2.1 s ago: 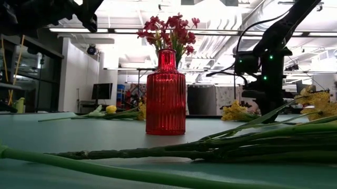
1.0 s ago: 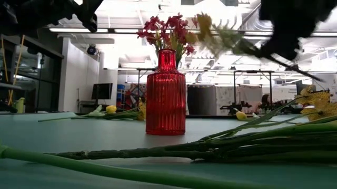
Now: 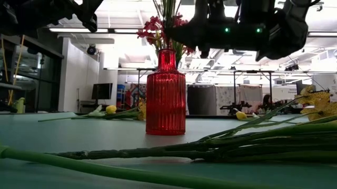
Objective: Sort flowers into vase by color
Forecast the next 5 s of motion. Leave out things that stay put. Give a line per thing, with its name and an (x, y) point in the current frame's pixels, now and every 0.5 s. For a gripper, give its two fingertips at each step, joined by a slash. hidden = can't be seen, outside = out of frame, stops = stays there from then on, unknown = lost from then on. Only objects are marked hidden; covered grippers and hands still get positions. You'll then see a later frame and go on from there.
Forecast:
yellow flower bunch: (167, 13) (166, 26) (165, 39) (165, 46) stops
yellow flower bunch: (258, 139) (258, 139) (258, 139) (258, 139) (258, 139) (258, 139) (276, 136) (294, 134) (276, 88) (250, 31) (237, 19)
robot's right gripper: (166, 34)/(166, 34) (164, 52)/(164, 52) (164, 65)/(169, 70) (199, 40)/(202, 56) outside/(208, 40) (245, 82)/(220, 100) (291, 166)/(248, 155) (330, 155)/(325, 153) (281, 82)/(280, 82) (223, 28)/(223, 28) (205, 15)/(205, 15)

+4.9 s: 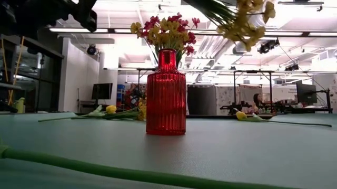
yellow flower bunch: (234, 16) (247, 32) (180, 20) (140, 16) (130, 20) (134, 25) (131, 26) (113, 23) (102, 22) (79, 21) (45, 20)
robot's left gripper: outside outside outside outside outside outside outside outside outside outside (111, 4)/(111, 3)
robot's right gripper: (198, 9)/(198, 9) (221, 29)/(221, 29) outside outside outside outside outside (154, 17)/(157, 9) (138, 20)/outside (134, 17)/outside (131, 4)/outside

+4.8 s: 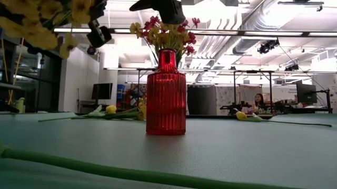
yellow flower bunch: (45, 18) (45, 22) (45, 24) (46, 26) (46, 26) hidden hidden hidden hidden hidden hidden
robot's left gripper: outside (112, 13)/(112, 12) (109, 9)/(109, 8) (111, 11)/(111, 10) (112, 11)/(111, 10) (114, 10)/(113, 8) (114, 7)/outside outside outside outside outside
robot's right gripper: (131, 6)/outside (126, 6)/outside (121, 15)/outside (119, 21)/(117, 8) (119, 21)/(117, 11) (119, 16)/(119, 15) (120, 10)/(120, 10) (128, 3)/(128, 3) outside outside (203, 32)/(203, 32)

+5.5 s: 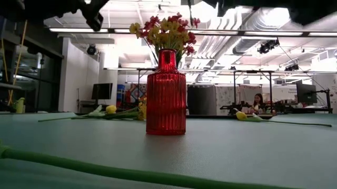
yellow flower bunch: (189, 3) (168, 6) (160, 17) (158, 21) (156, 25) (157, 34) (157, 42) stops
robot's left gripper: outside outside (114, 1)/outside (114, 0)/outside (114, 0)/outside (114, 1)/outside (114, 2)/outside (114, 2)/outside (114, 7)/outside (99, 79)/(106, 73) (100, 102)/(106, 102)
robot's right gripper: outside (163, 31)/(163, 31) (163, 47)/(163, 47) (162, 52)/(162, 52) (162, 60)/(162, 60) (167, 66)/(170, 67) (173, 59)/(184, 60) (198, 59)/(210, 59) (208, 67)/(219, 64) (208, 68)/(219, 65) (203, 71)/(214, 69)

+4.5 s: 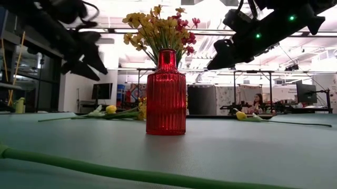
yellow flower bunch: (134, 112) (134, 112) (134, 112) (134, 112) (134, 112) (133, 98) (129, 63) (115, 16) (92, 2) (90, 3) (144, 4)
robot's left gripper: (99, 79)/(106, 73) (100, 102)/(106, 102) (110, 108)/(113, 111) (113, 108)/(115, 108) (111, 117)/(113, 117) (104, 113)/(105, 114) (112, 75)/(112, 75) (113, 23)/(113, 23) outside outside outside
robot's right gripper: (208, 68)/(219, 65) (203, 71)/(214, 69) (202, 73)/(211, 71) (201, 73)/(211, 72) (201, 73)/(211, 72) (201, 74)/(210, 72) stops

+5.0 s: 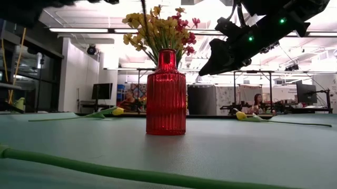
yellow flower bunch: (144, 4) (161, 6) (163, 11) (164, 16) (163, 22) (161, 26) (159, 27) (158, 29) (147, 37) (143, 42) (143, 41)
robot's left gripper: outside outside (167, 18)/(167, 18) (169, 28)/(169, 28) (169, 38)/(169, 38) (169, 44)/(170, 43) (171, 44)/(173, 35) (173, 57)/(173, 45) (156, 41)/(154, 32) (146, 31)/(143, 20) (147, 23)/(144, 11)
robot's right gripper: (199, 74)/(209, 74) (200, 74)/(209, 74) (200, 74)/(209, 74) (200, 74)/(209, 74) (199, 74)/(209, 74) (199, 74)/(209, 74) (199, 74)/(209, 74) (199, 74)/(209, 74) (200, 74)/(209, 74) (200, 74)/(209, 74) (186, 72)/(195, 77)

